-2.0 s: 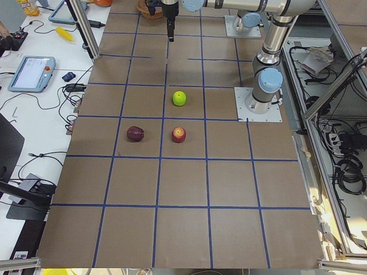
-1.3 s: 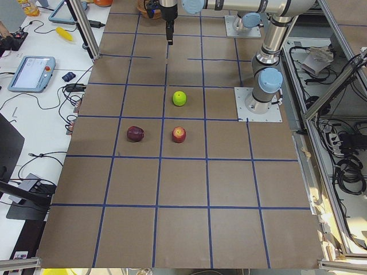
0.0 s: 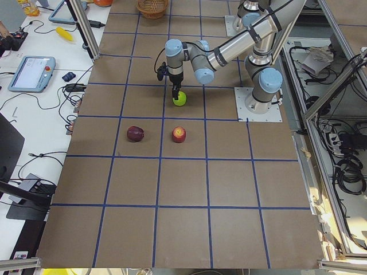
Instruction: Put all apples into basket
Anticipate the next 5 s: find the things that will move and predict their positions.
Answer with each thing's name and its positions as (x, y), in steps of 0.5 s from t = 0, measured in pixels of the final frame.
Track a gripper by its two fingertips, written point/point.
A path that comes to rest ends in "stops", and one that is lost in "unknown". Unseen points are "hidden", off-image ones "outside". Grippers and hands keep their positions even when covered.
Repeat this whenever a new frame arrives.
green apple: (179, 99) (177, 96) (175, 93) (173, 84) (171, 71) (168, 59) stops
robot's left gripper: (177, 99)/(179, 88) (179, 103)/(181, 92) (177, 102)/(178, 92) (169, 77)/(168, 68) (169, 59)/(165, 51) (171, 59)/(166, 49) (166, 62)/(164, 52) (166, 86)/(168, 76) (169, 116)/(174, 103) (172, 133)/(178, 120) (176, 139)/(181, 126)
robot's right gripper: outside outside outside outside outside outside (167, 3)/outside (169, 23)/(172, 15) (170, 47)/(173, 39) (170, 55)/(172, 47) (170, 61)/(172, 53)

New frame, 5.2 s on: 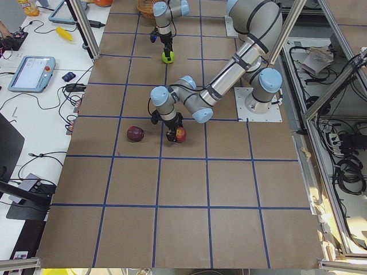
green apple: (168, 57) (164, 34) (160, 12) hidden hidden hidden hidden hidden hidden hidden hidden
red-yellow apple: (179, 135) (173, 119) (168, 103) (166, 80) (165, 60) (166, 59) (167, 58) hidden hidden hidden hidden
robot's left gripper: (176, 141)/(181, 128) (176, 138)/(180, 128) (168, 115)/(169, 105) (166, 85)/(164, 76) (167, 63)/(164, 55) (170, 61)/(165, 52) (164, 63)/(159, 53) (155, 84)/(153, 73) (142, 107)/(144, 94) (133, 129)/(140, 116) (131, 139)/(138, 127)
robot's right gripper: (170, 61)/(172, 53) (166, 56)/(168, 49) (160, 23)/(165, 16) outside outside outside outside outside outside (162, 26)/(166, 19) (168, 47)/(173, 39)

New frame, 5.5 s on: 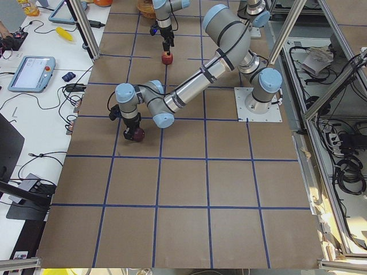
dark red apple: (136, 134) (147, 113) (158, 93) (165, 76) (167, 67) (169, 57) (170, 52) stops
robot's left gripper: (132, 139)/(138, 129) (146, 124)/(149, 114) (158, 101)/(159, 91) (166, 78)/(165, 70) (171, 60)/(168, 51) (172, 57)/(168, 48) (173, 52)/(170, 41) (176, 37)/(176, 27) (178, 39)/(179, 29) (178, 46)/(178, 35) (177, 46)/(177, 35)
robot's right gripper: (169, 56)/(173, 48) (168, 60)/(172, 52) (168, 63)/(172, 55) (164, 50)/(168, 43) (161, 11)/(164, 5) outside outside (155, 4)/outside (156, 4)/outside outside (154, 15)/(158, 8)

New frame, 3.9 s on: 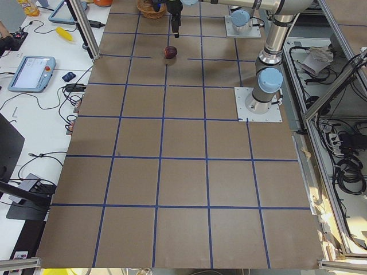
robot's left gripper: (177, 38)/(179, 27) (178, 45)/(178, 34) (177, 46)/(177, 35) stops
robot's right gripper: (156, 5)/outside outside (154, 10)/(158, 3) (154, 33)/(157, 26) (161, 45)/(162, 36) (166, 49)/(166, 42) (169, 53)/(168, 45) (172, 56)/(170, 49) (171, 58)/(169, 50) (166, 54)/(166, 47) (158, 28)/(160, 22)

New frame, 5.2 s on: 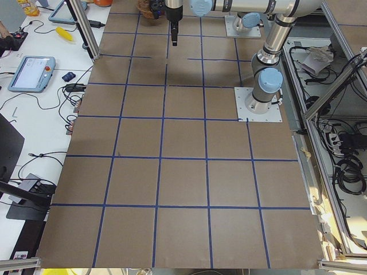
robot's right gripper: (155, 16)/(158, 10) (156, 2)/outside (153, 6)/(154, 1) (152, 9)/(153, 2) (153, 0)/outside outside outside outside outside stops

